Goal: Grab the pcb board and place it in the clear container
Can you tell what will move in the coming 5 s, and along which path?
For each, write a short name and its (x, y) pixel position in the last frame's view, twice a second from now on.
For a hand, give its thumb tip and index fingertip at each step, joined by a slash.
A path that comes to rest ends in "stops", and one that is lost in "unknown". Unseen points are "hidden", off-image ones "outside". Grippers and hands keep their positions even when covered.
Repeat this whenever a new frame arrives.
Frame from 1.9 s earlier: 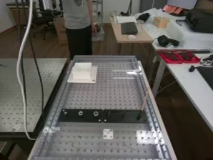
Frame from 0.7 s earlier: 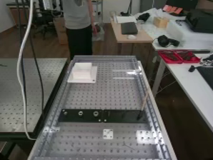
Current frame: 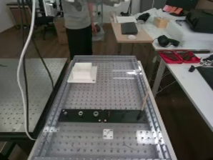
five-fingered robot hand: (79, 9)/(108, 4) (78, 28)/(107, 29) (72, 60)/(99, 70) (68, 90)/(91, 107) (74, 105)/(91, 128) (90, 110)/(101, 136) (102, 111)/(114, 139) (108, 111)/(122, 137) (109, 112)/(123, 137) (108, 111)/(122, 137) (108, 110)/(121, 136)
human hand in black glove on the left: outside outside (85, 11)/(92, 11) (86, 14)/(94, 14) (89, 18)/(96, 17) (93, 21)/(100, 20) (96, 23)/(103, 22) stops

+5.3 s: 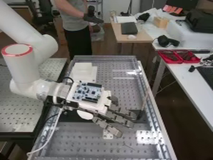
five-fingered robot hand: (108, 110)/(121, 136) (108, 109)/(122, 135) (108, 110)/(121, 136) (107, 110)/(120, 136) (108, 112)/(123, 138) (109, 113)/(125, 139) (109, 113)/(125, 140) (109, 113)/(125, 141) (109, 113)/(126, 141) (110, 106)/(127, 131) (108, 88)/(126, 102)
human hand in black glove on the left: (96, 23)/(103, 22) (96, 22)/(103, 21) (95, 23)/(103, 23) (96, 24)/(103, 24) (96, 25)/(103, 25) (97, 26)/(104, 26) (97, 27)/(104, 26) (97, 27)/(104, 27) (98, 26)/(104, 26) (97, 18)/(104, 17) (97, 13)/(103, 11)

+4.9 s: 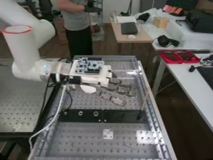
five-fingered robot hand: (107, 89)/(125, 104) (113, 82)/(129, 92) (119, 74)/(133, 79) (124, 69)/(137, 70) (124, 70)/(137, 74) (124, 71)/(138, 76) (117, 67)/(139, 70) (107, 55)/(142, 60) (96, 47)/(140, 55) (95, 47)/(141, 57) (97, 49)/(142, 61)
human hand in black glove on the left: (97, 12)/(102, 10) (99, 14)/(104, 12) (101, 15)/(106, 14) (102, 16)/(108, 15) (102, 17)/(108, 16) (102, 15)/(108, 14) (100, 5)/(106, 3) outside outside outside outside
bare human hand on the right: (91, 32)/(93, 34) (92, 32)/(94, 34) (92, 32)/(94, 34) (92, 32)/(94, 34) (92, 31)/(94, 33) (94, 30)/(97, 32) (106, 27)/(110, 28) (121, 28)/(127, 28) outside outside outside

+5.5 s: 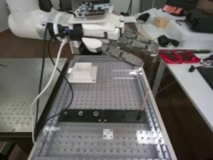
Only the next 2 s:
five-fingered robot hand: (99, 51)/(143, 64) (93, 46)/(139, 57) (93, 42)/(141, 50) stops

